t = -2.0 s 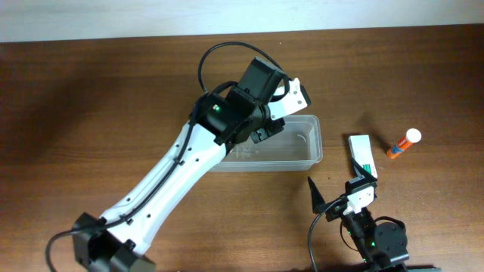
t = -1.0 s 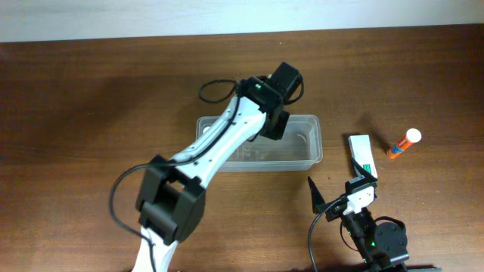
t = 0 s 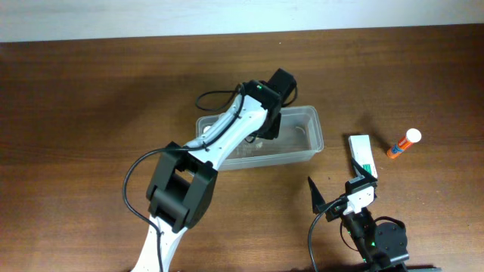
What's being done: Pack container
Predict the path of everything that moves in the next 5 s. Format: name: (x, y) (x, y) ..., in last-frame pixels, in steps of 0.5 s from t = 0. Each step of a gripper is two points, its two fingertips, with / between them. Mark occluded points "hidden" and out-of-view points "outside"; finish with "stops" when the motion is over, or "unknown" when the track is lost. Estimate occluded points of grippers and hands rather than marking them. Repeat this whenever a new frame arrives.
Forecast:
robot's left gripper: (252, 130)/(265, 132) (249, 130)/(262, 131) (248, 131)/(261, 132) (248, 131)/(261, 132) (247, 135)/(260, 136) (241, 136)/(261, 138) (245, 116)/(266, 118) (281, 119)/(281, 119) (301, 131)/(301, 131) (294, 139)/(294, 139) (287, 147)/(287, 147)

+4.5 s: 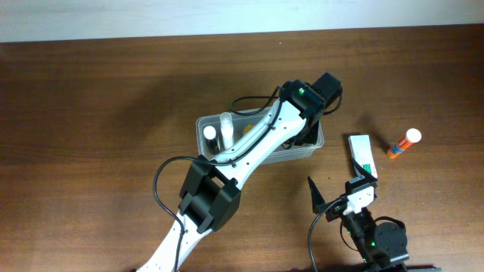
robot's left gripper: (294, 139)/(294, 139) (287, 147)/(287, 147) (292, 156)/(292, 156) (279, 140)/(279, 140) (120, 91)/(147, 78) (51, 110)/(88, 81) stops
robot's right gripper: (311, 177)/(347, 162) (311, 177)/(347, 162) (311, 177)/(347, 162) (311, 177)/(347, 162) (311, 177)/(347, 162) (311, 177)/(347, 162) (307, 180)/(343, 162) (291, 204)/(317, 173) (352, 175)/(402, 157) (363, 140)/(415, 121) (369, 109)/(415, 102)

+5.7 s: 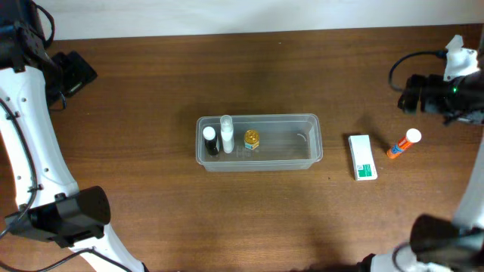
robot's right gripper: (400, 103)/(444, 111) (398, 107)/(436, 119) (403, 108)/(439, 120) (392, 124)/(425, 137) (391, 131)/(420, 143) (396, 136)/(415, 144) (397, 135)/(416, 142) (397, 137)/(415, 144) (395, 140)/(412, 147) stops

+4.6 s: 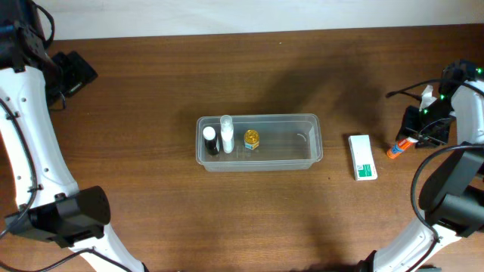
orange tube with white cap: (404, 144) (405, 144) (405, 143) (398, 127) (359, 121) (321, 125) hidden hidden hidden hidden hidden
robot's right gripper: (397, 139)/(411, 145) (398, 142)/(409, 146) (401, 142)/(407, 144) (395, 123)/(402, 125) (356, 121)/(364, 120) (292, 131)/(299, 129) (250, 148)/(256, 144) (233, 156)/(239, 151) (232, 157)/(238, 152) stops

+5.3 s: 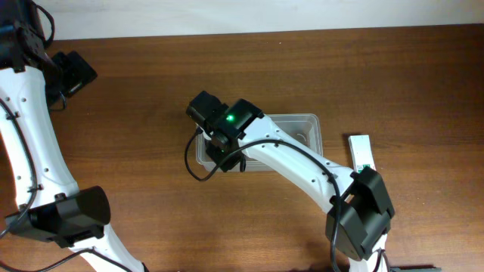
dark bottle with white cap: (211, 141) hidden hidden hidden hidden hidden (210, 152) (210, 153) hidden (210, 153) (210, 153)
robot's right gripper: (227, 158)/(233, 153) (224, 159)/(229, 154) (222, 159)/(227, 154) (221, 159)/(226, 154) (219, 163)/(229, 154) (219, 165)/(230, 154) (217, 170)/(234, 153) (213, 173)/(231, 157) (214, 173)/(232, 157) (220, 153)/(221, 152) (232, 148)/(232, 148)

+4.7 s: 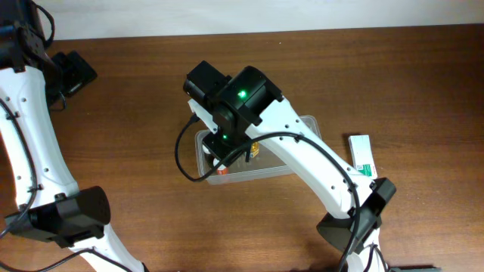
robot's right gripper: (228, 152)/(228, 152) (233, 146)/(234, 146) (292, 164)/(292, 164) (270, 194)/(271, 194) (241, 221)/(241, 221) (230, 231)/(230, 231) (235, 218)/(235, 218) (230, 202)/(230, 201) (231, 191)/(231, 191) (236, 182)/(236, 182) (233, 180)/(233, 179)

